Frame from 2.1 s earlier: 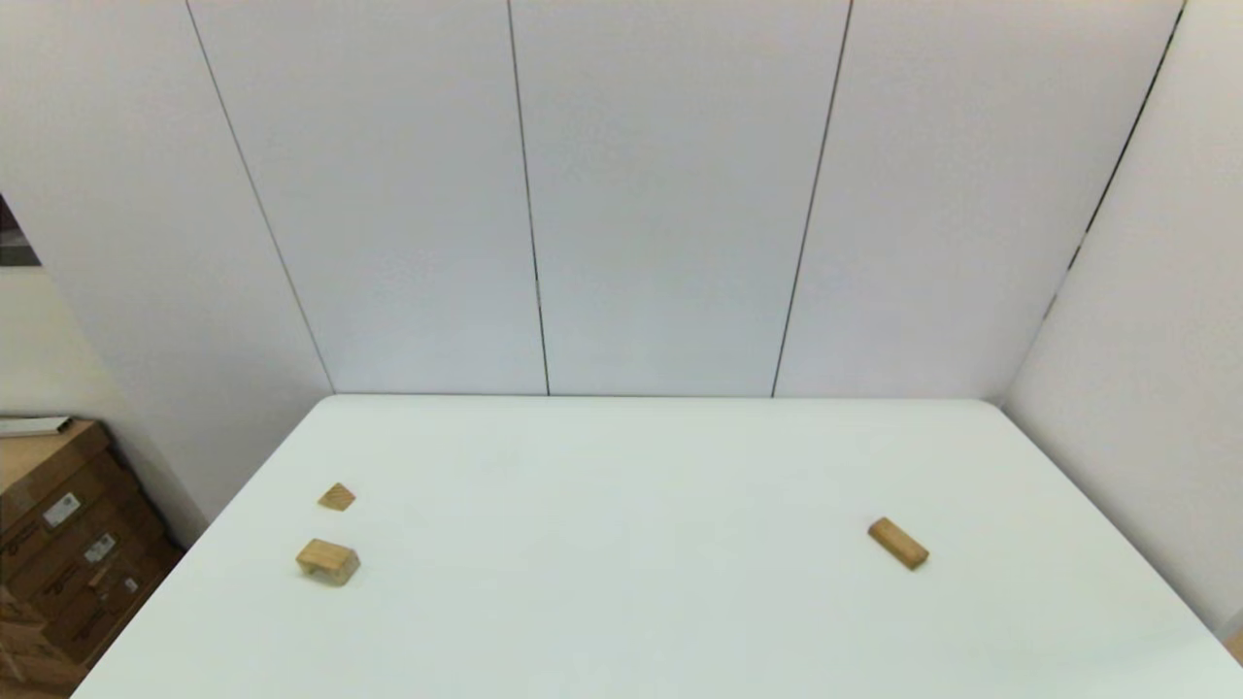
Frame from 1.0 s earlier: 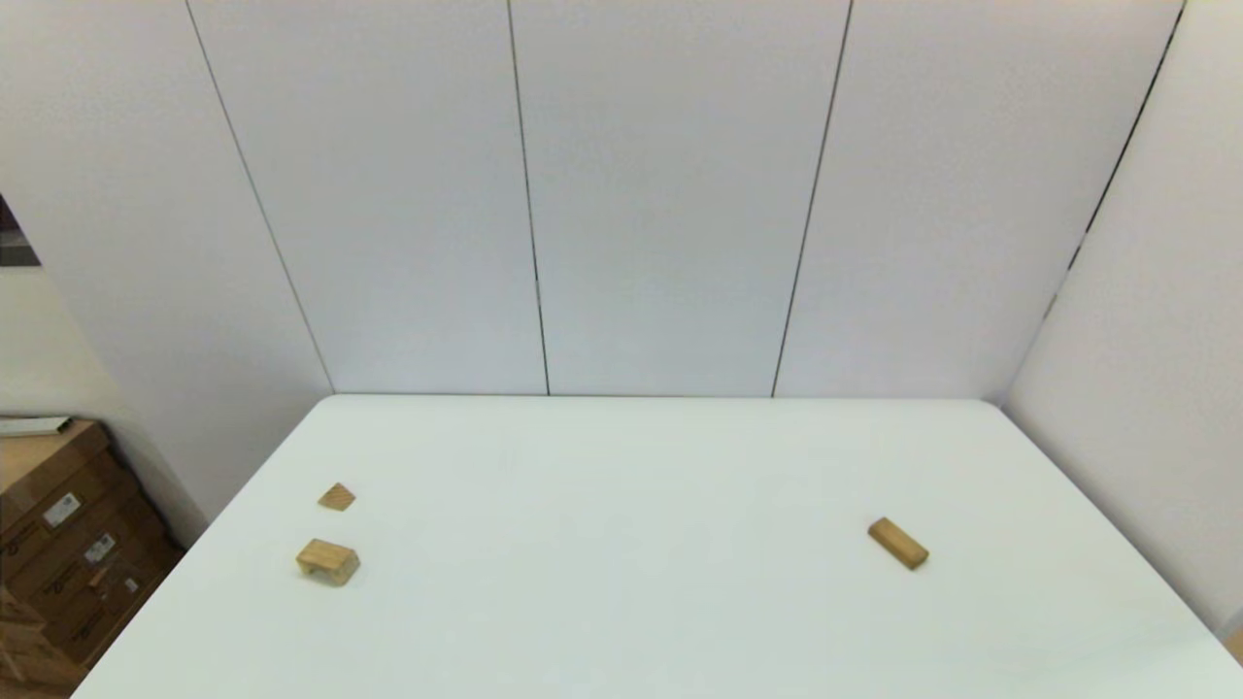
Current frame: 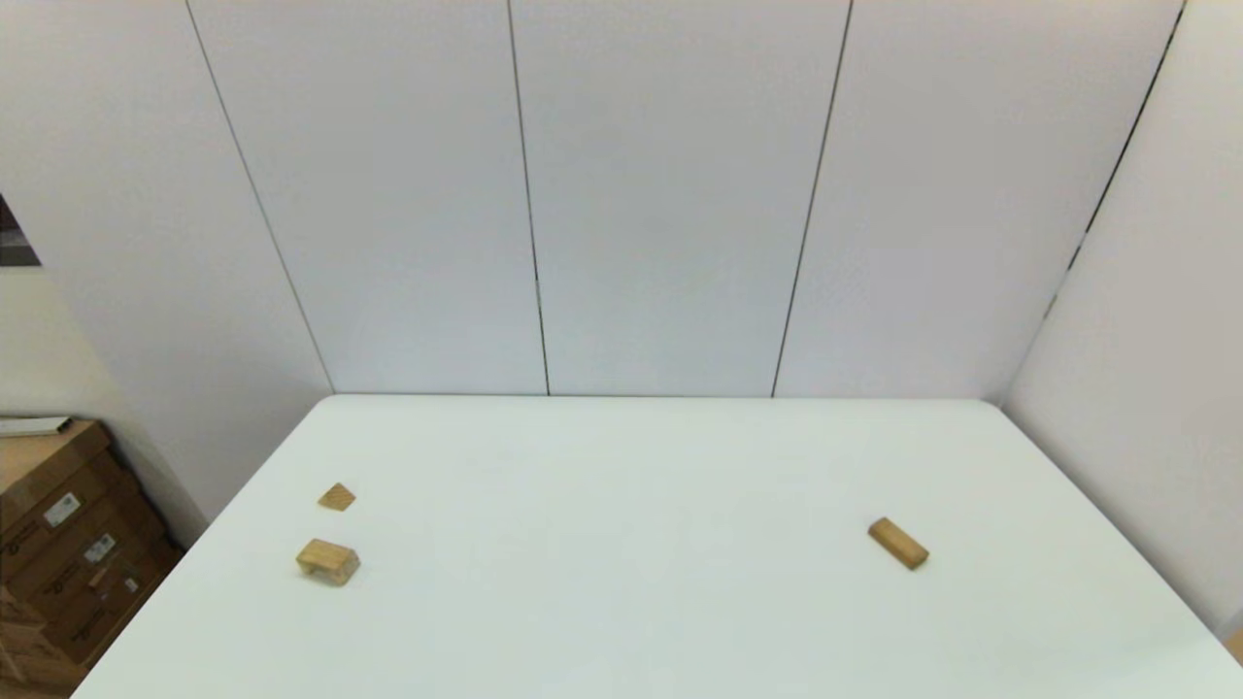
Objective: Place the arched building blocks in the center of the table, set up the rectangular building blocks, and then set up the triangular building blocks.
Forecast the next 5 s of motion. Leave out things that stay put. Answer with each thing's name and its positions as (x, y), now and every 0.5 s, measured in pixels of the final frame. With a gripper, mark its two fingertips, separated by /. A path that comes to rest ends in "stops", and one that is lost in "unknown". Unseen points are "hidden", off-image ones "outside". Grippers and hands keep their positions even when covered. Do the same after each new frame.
arched wooden block: (328, 563) (328, 563) (328, 563) (328, 563) (328, 563) (328, 563) (329, 563) (331, 563) (347, 557) (401, 533) (476, 535)
robot's left gripper: outside outside (66, 670)/(201, 670) (226, 617)/(327, 614) (269, 583)/(350, 580) (279, 560)/(356, 560) (293, 556)/(366, 557) (294, 561)/(366, 563) (309, 561)/(351, 563) (329, 536)/(373, 538) (445, 518)/(497, 522)

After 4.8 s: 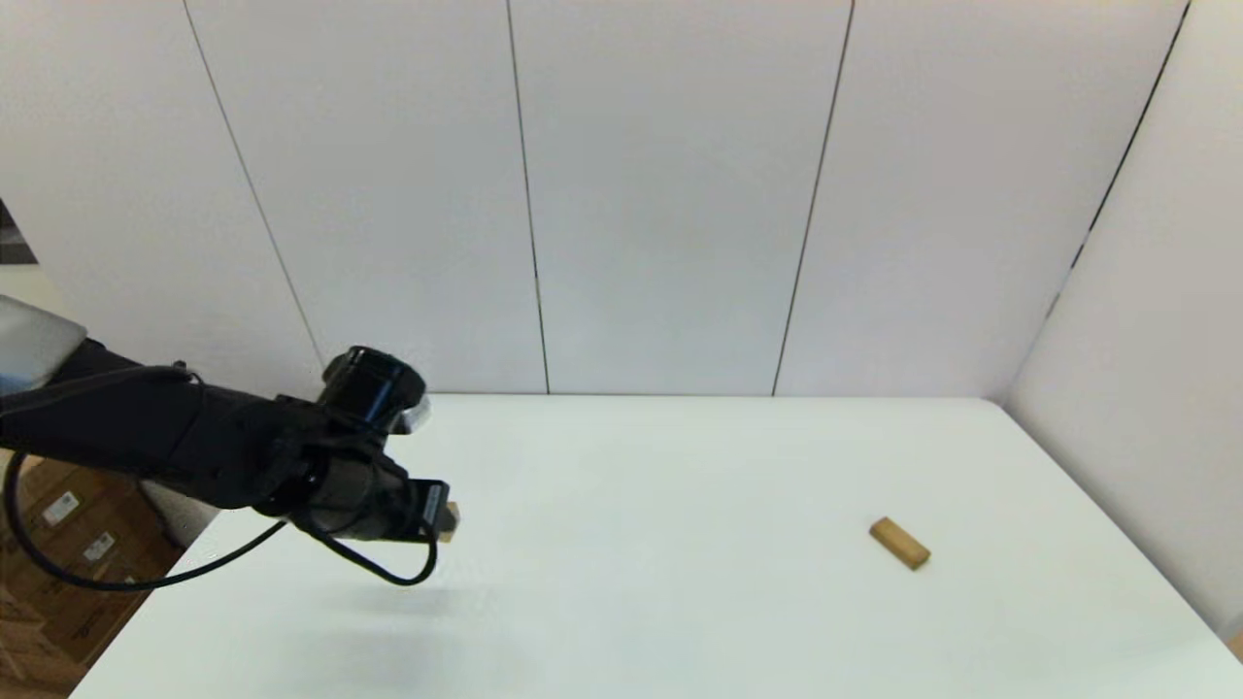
arched wooden block: (433, 518) (541, 561) (620, 594) (628, 597) (613, 585) (612, 581) (612, 581) (611, 581) (610, 582) hidden (610, 582)
robot's left gripper: (389, 522)/(437, 525) (528, 540)/(582, 541) (594, 605)/(646, 603) (593, 597)/(641, 596) (587, 583)/(633, 580) (587, 581)/(632, 579) (587, 582)/(632, 580) (584, 582)/(630, 582) (585, 583)/(631, 584) (576, 583)/(643, 584) (560, 521)/(640, 525)

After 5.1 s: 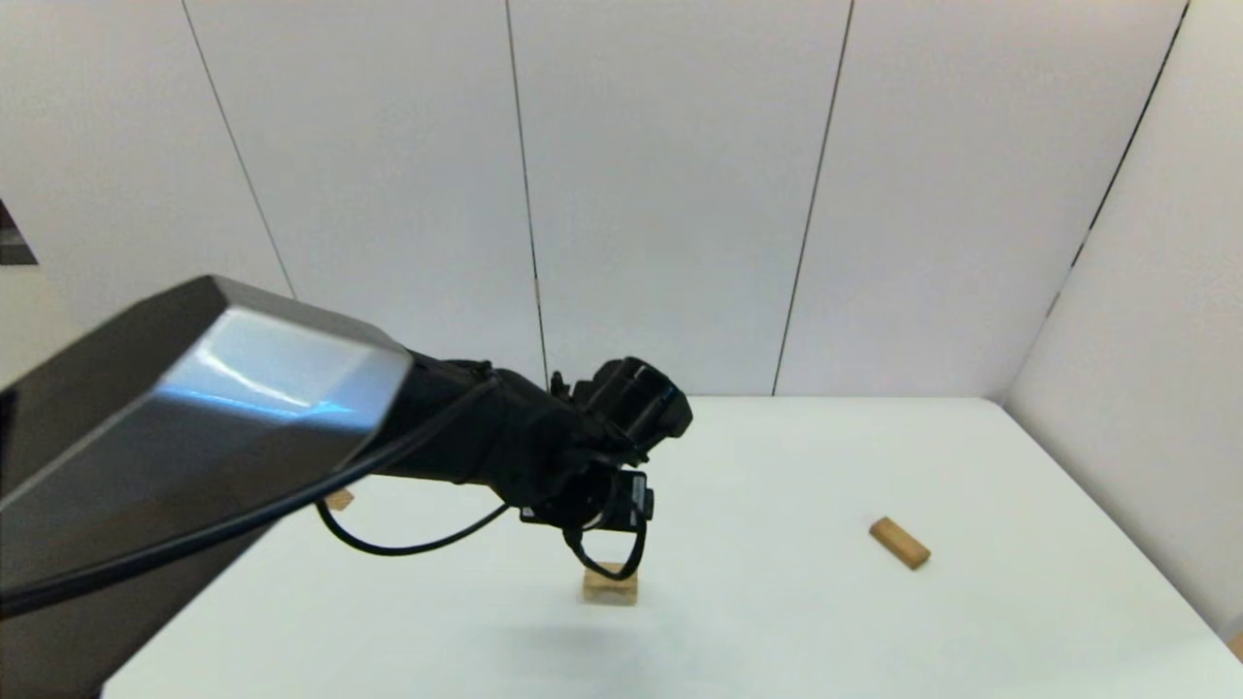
robot's left gripper: (543, 488)/(627, 496) (388, 355)/(515, 360) outside/(153, 321) outside outside outside outside stops
robot's right gripper: outside outside outside outside outside outside outside outside outside outside (1194, 629)/outside

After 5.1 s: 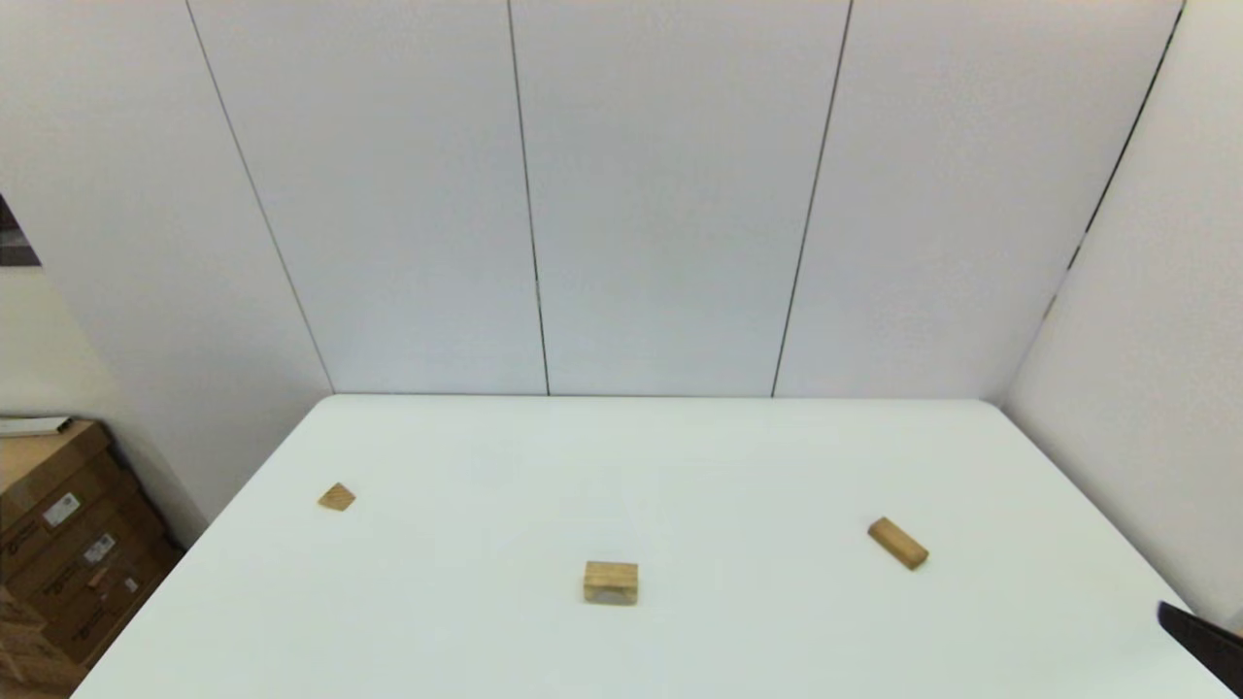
robot's right gripper: (1155, 601)/outside (950, 501)/(1042, 485) (900, 530)/(983, 522) (885, 541)/(965, 539) (875, 539)/(954, 541) (868, 542)/(944, 543) (870, 541)/(947, 543) (869, 541)/(945, 543) (870, 546)/(946, 547) (892, 546)/(922, 546) (898, 547)/(915, 547)

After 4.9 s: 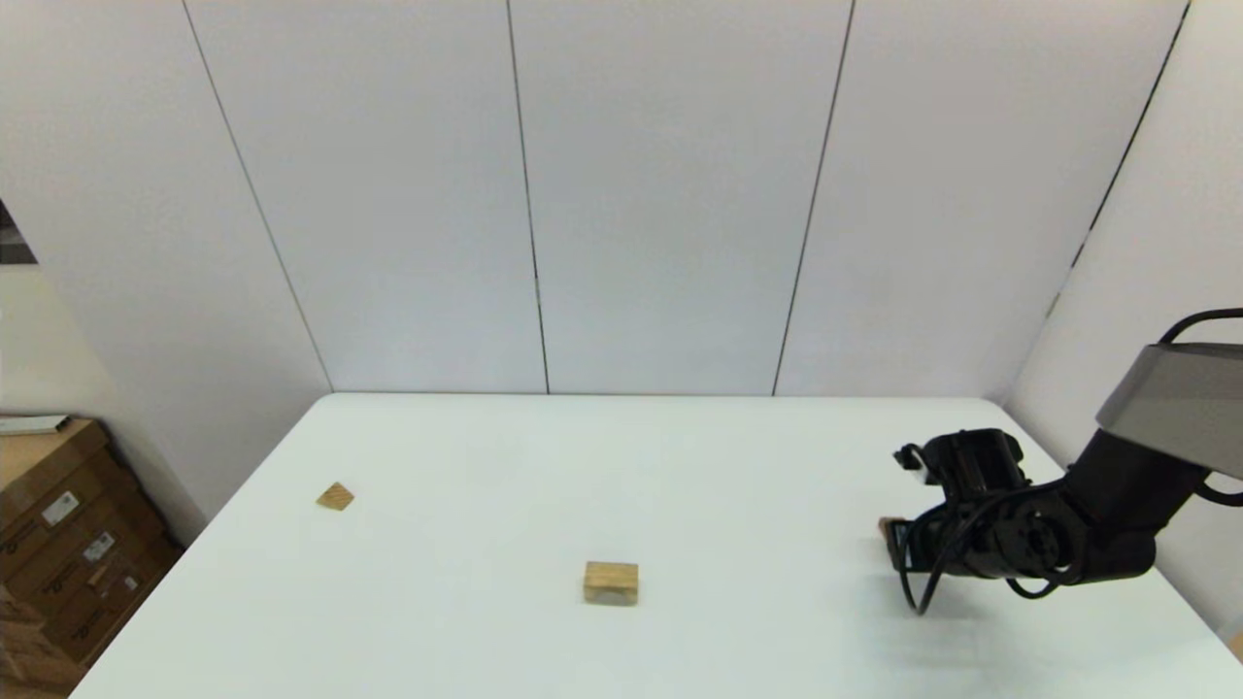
rectangular wooden block: (905, 542) (850, 543) (765, 559) (675, 580) (629, 603) (621, 604) (617, 599) (611, 591) (605, 575) (611, 566) (616, 566)
robot's right gripper: (898, 548)/(916, 548) (860, 537)/(877, 535) (763, 572)/(778, 560) (673, 597)/(685, 579) (629, 621)/(637, 599) (628, 611)/(632, 589) (621, 609)/(625, 588) (619, 607)/(623, 587) (612, 579)/(616, 560) (618, 571)/(622, 553) (623, 570)/(626, 552)

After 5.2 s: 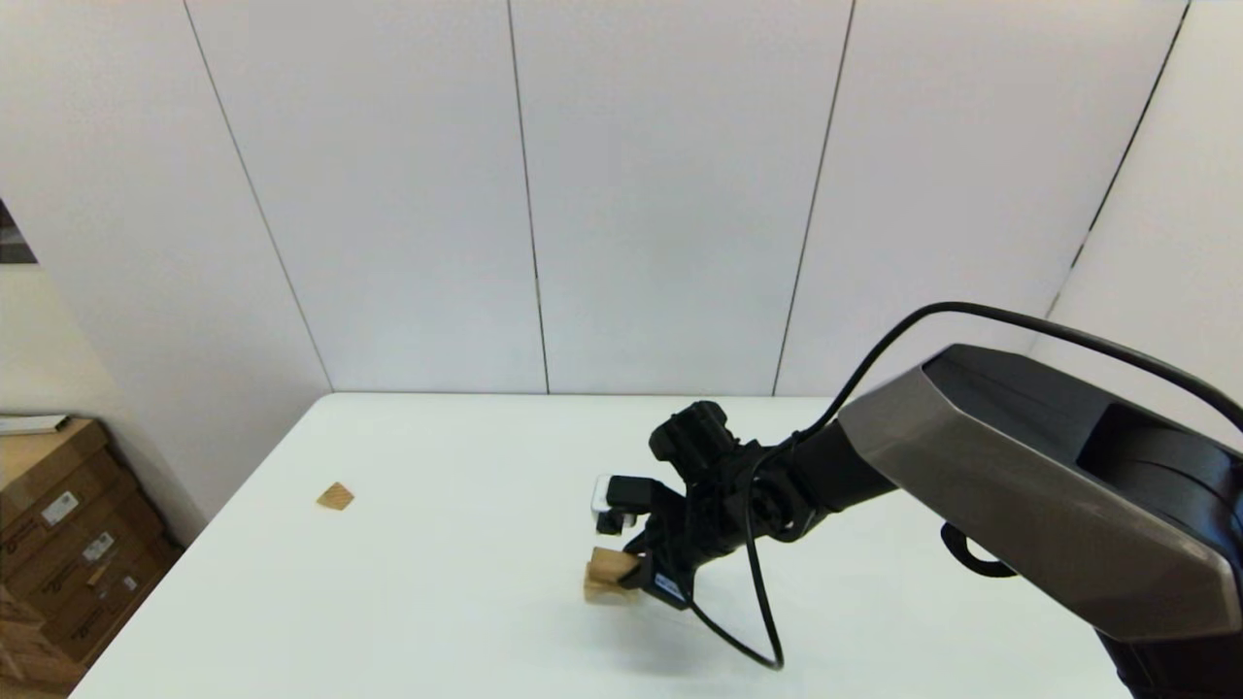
robot's right gripper: (625, 575)/(628, 556) (623, 577)/(626, 558) (621, 578)/(624, 560) (619, 579)/(622, 560) (619, 578)/(623, 560) (618, 575)/(621, 557) (616, 577)/(619, 559) (608, 600)/(618, 543) (627, 531)/(647, 467) (770, 372)/(816, 306) (1167, 464)/outside

